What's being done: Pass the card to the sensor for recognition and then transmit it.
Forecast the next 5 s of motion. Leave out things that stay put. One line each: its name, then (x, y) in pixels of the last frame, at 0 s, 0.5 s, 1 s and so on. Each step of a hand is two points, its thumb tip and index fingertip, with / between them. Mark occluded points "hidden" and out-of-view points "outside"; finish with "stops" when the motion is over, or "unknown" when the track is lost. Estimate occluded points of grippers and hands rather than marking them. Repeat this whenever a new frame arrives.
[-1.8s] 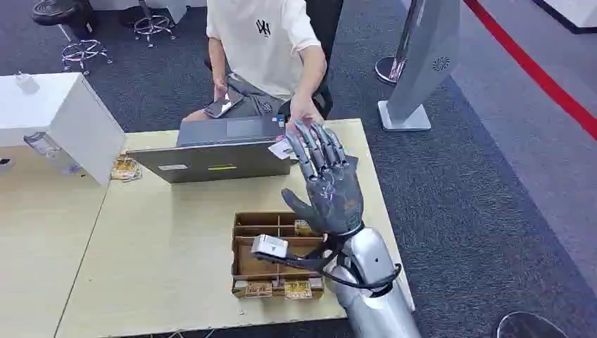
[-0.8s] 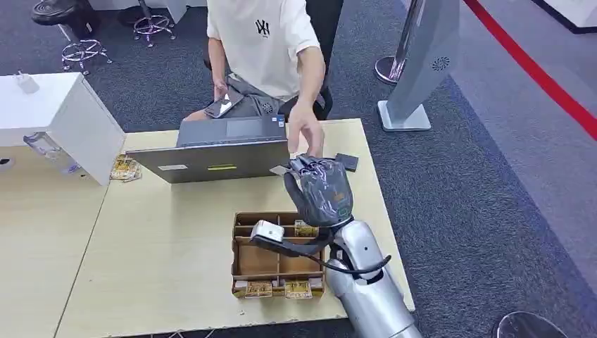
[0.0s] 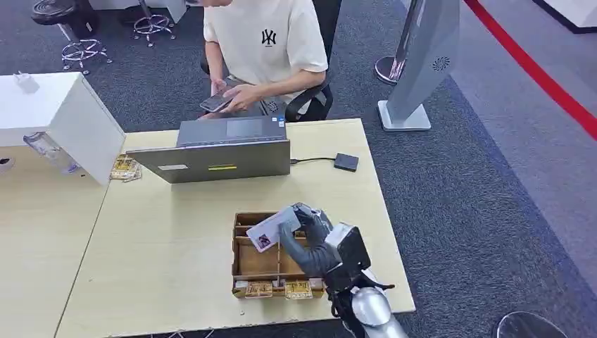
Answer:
white ID card: (273, 229) (343, 233) (368, 243) (365, 255) (363, 261) (368, 240) (374, 219) (353, 201) (315, 184) hidden hidden
robot hand: (283, 227)/(296, 208) (351, 233)/(365, 216) (376, 243)/(388, 226) (373, 257)/(381, 237) (372, 264)/(376, 243) (376, 243)/(383, 226) (379, 222)/(390, 209) (357, 205)/(365, 194) (317, 189)/(318, 179) (260, 138)/(258, 124) (251, 134)/(244, 118)

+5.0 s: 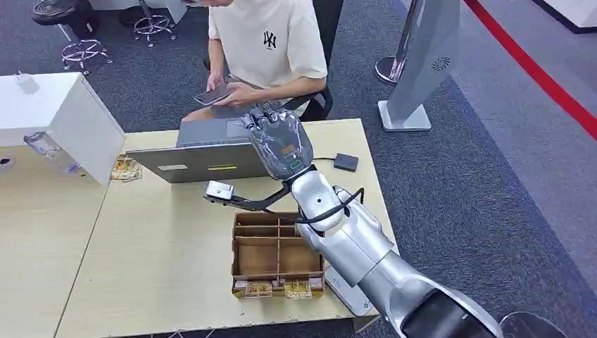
white ID card: hidden hidden hidden (288, 97) (298, 110) (313, 131) (318, 137) stops
grey card reader: (352, 287) (352, 287) (352, 287) (352, 287) hidden hidden (354, 284) (354, 285) (357, 277) (358, 272) (358, 272)
smartphone: (214, 94) (215, 95) (218, 96) (216, 96) (218, 97) (223, 100) (226, 105) (230, 109) stops
robot hand: (251, 134)/(244, 118) (259, 144)/(257, 132) (267, 146)/(261, 134) (266, 158)/(257, 109) (281, 165)/(276, 107) (306, 169)/(312, 121) (256, 213)/(228, 197) (214, 294)/(210, 223) (216, 289)/(209, 234) (225, 277)/(212, 247) (232, 273)/(222, 252)
human hand on the left: (215, 89)/(207, 95) (212, 90)/(209, 97) (212, 91)/(212, 99) (210, 91)/(210, 98) (213, 92)/(213, 100) (217, 95)/(219, 102) (220, 98)/(222, 106) (222, 103)/(226, 109) stops
human hand on the right: (227, 87)/(215, 104) (249, 75)/(250, 79) (265, 128)/(285, 132) (279, 101)/(290, 110) (294, 103)/(302, 112) (309, 125)/(319, 130) (324, 160)/(334, 169) (330, 258)/(364, 260) (336, 264)/(374, 283) (314, 226)/(329, 244) (303, 214)/(305, 225)

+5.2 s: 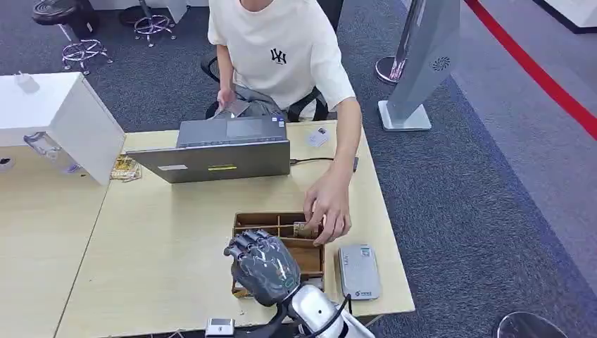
yellow hotel card: (306, 230) hidden hidden hidden hidden hidden hidden hidden (296, 233) (278, 233) (283, 235)
smartphone: (232, 110) (227, 104) (222, 99) (218, 95) (215, 93) (214, 93) (216, 93) (214, 92) (218, 93) (223, 95) (216, 92)
robot hand: (235, 270)/(226, 251) (242, 263)/(234, 240) (249, 256)/(242, 230) (260, 252)/(254, 222) (280, 251)/(275, 219) (291, 249)/(287, 220) (296, 247)/(295, 223) (299, 242)/(299, 227) (296, 238)/(297, 226) (288, 231)/(291, 219) (298, 230)/(300, 219)
human hand on the left: (222, 106)/(229, 111) (221, 99)/(222, 105) (220, 92)/(216, 100) (220, 87)/(211, 95) (221, 86)/(208, 93) (221, 85)/(208, 91) (221, 84)/(209, 91) (220, 81)/(207, 90) (225, 83)/(211, 91) (227, 86)/(214, 94) (223, 83)/(209, 91)
human hand on the right: (307, 220)/(310, 231) (282, 168)/(282, 181) (257, 115)/(254, 132) (240, 83)/(233, 102) (232, 84)/(222, 101) (230, 84)/(219, 100) (230, 84)/(221, 101) (228, 83)/(218, 100) (233, 83)/(223, 101) (236, 85)/(228, 103) (228, 86)/(221, 101)

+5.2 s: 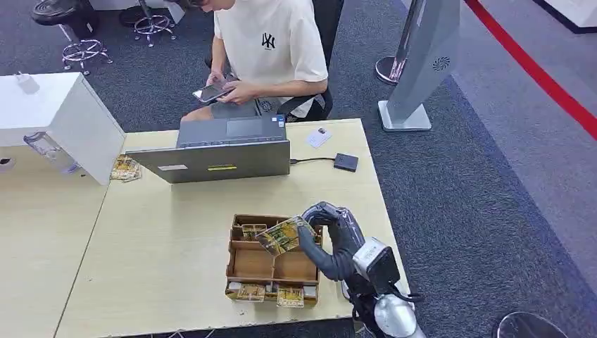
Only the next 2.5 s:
yellow hotel card: (285, 236) (288, 230) (281, 189) (274, 149) hidden (315, 105)
robot hand: (302, 230)/(304, 218) (305, 224)/(307, 213) (288, 187)/(296, 173) (270, 147)/(279, 130) (259, 139)/(259, 107) (239, 154)/(258, 78)
human hand on the right: (225, 86)/(218, 100) (234, 86)/(225, 104) (245, 83)/(246, 96) (253, 89)/(265, 93) (262, 116)/(277, 118) (306, 95)/(324, 111)

